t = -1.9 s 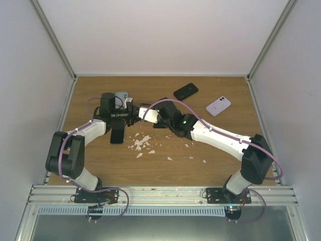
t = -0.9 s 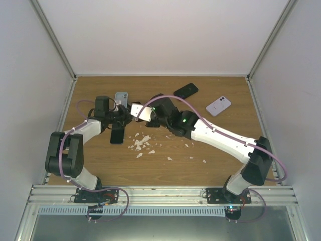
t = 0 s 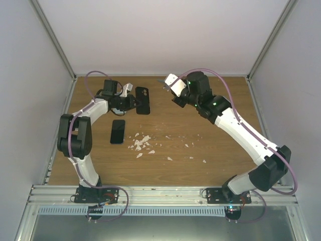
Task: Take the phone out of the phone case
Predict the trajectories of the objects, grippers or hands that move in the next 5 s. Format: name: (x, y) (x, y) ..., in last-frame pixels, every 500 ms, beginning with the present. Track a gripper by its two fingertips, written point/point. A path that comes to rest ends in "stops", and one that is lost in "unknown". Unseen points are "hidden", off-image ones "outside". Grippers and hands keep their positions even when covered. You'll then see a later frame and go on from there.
teal phone with black screen: (165, 83) (164, 84) (162, 86) (161, 89) (160, 90) (160, 91) (160, 91) (162, 87) (166, 83) (162, 91) (156, 92)
robot's left gripper: (140, 104)/(141, 104) (142, 104)/(143, 104) (139, 108)/(140, 107) (139, 107)/(140, 107) (139, 107)/(141, 106) (139, 107)/(140, 106) (133, 104)/(139, 102) (130, 97)/(140, 94) (131, 81)/(137, 76) (136, 89)/(139, 84) (145, 92)/(147, 88)
robot's right gripper: (171, 87)/(172, 86) (171, 88)/(172, 87) (170, 90)/(170, 89) (168, 92)/(169, 91) (167, 92)/(168, 90) (166, 92)/(167, 91) (166, 92)/(167, 91) (167, 92)/(168, 90) (169, 87)/(170, 86) (163, 99)/(163, 98) (157, 101)/(157, 101)

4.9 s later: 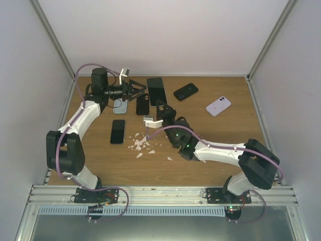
teal phone with black screen: (156, 91) (154, 95) (153, 98) (148, 106) (141, 117) (140, 128) (141, 133) stops
robot's left gripper: (144, 92)/(146, 88) (147, 92)/(148, 90) (147, 96)/(147, 95) (143, 103)/(143, 102) (134, 114)/(135, 113) (133, 127)/(134, 126) (138, 129)/(139, 128) (138, 129)/(139, 128) (138, 127)/(139, 127) (136, 128)/(138, 127) (133, 127)/(138, 125)
robot's right gripper: (158, 101)/(158, 100) (155, 103)/(155, 102) (154, 107)/(154, 105) (156, 114)/(156, 103) (161, 122)/(161, 105) (165, 118)/(169, 99) stops

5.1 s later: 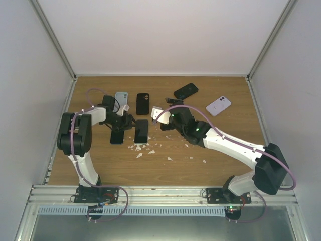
robot's left gripper: (131, 128)/(138, 125) (128, 120)/(139, 116) (127, 115)/(139, 112) (128, 115)/(140, 112) (128, 115)/(140, 112) (128, 117)/(140, 114) stops
robot's right gripper: (162, 117)/(167, 98) (164, 101)/(176, 84) (178, 93)/(194, 82) (183, 94)/(197, 85) (178, 86)/(192, 80) (173, 87)/(187, 80) (173, 92)/(186, 84) (180, 101)/(194, 94) (186, 103)/(201, 98) (180, 86)/(195, 81) (179, 94)/(193, 89)

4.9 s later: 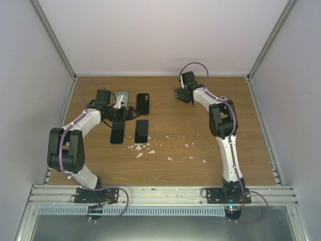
black phone in dark case: (189, 93) (190, 94) (191, 94) (191, 94) (192, 95) (192, 96) (192, 97) (192, 97) (192, 97) (188, 112) (186, 116)
robot's right gripper: (179, 94)/(193, 89) (182, 98)/(197, 93) (188, 100)/(203, 97) (188, 100)/(203, 97) (189, 101)/(201, 98) (192, 116)/(202, 113) (190, 114)/(204, 108) (189, 106)/(202, 100) (188, 103)/(199, 100) (186, 120)/(195, 114) (184, 126)/(194, 116)

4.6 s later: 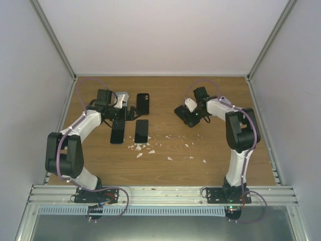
black phone in dark case: (187, 115) (186, 117) (182, 119) (178, 123) (173, 127) (170, 129) (171, 123) (170, 101) (167, 82) (166, 81) (169, 82)
robot's left gripper: (128, 116)/(141, 115) (131, 111)/(143, 112) (133, 99)/(145, 109) (155, 118)/(153, 138) (166, 123)/(160, 138) (166, 129)/(164, 131) (167, 125)/(166, 127) (159, 96)/(159, 98) (158, 85)/(158, 86) (158, 85)/(158, 86) (161, 86)/(161, 86)
robot's right gripper: (185, 123)/(194, 116) (185, 125)/(194, 116) (184, 126)/(192, 118) (179, 128)/(185, 121) (174, 132)/(178, 127) (172, 137)/(176, 131) (177, 115)/(181, 104) (191, 84)/(199, 72) (183, 84)/(186, 76) (178, 81)/(179, 75) (173, 79)/(174, 76)

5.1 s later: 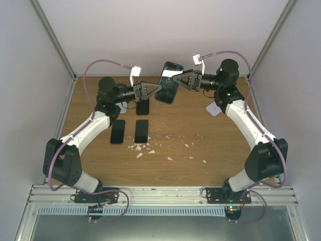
black phone in dark case: (169, 82) (170, 84) (174, 86) (175, 88) (175, 89) (176, 89) (176, 88) (177, 89) (173, 91) (169, 93) (166, 96)
robot's left gripper: (161, 86)/(161, 87) (162, 88)/(162, 89) (155, 91)/(156, 95) (158, 98)/(158, 102) (159, 99)/(160, 103) (159, 102)/(160, 106) (161, 101)/(161, 104) stops
robot's right gripper: (173, 78)/(174, 76) (173, 78)/(173, 78) (177, 80)/(177, 79) (178, 82)/(178, 82) (179, 82)/(178, 82) (179, 82)/(178, 82) (179, 82)/(178, 81) (180, 83)/(179, 83) (178, 85)/(178, 84) (173, 87)/(173, 86) (167, 92)/(167, 91)

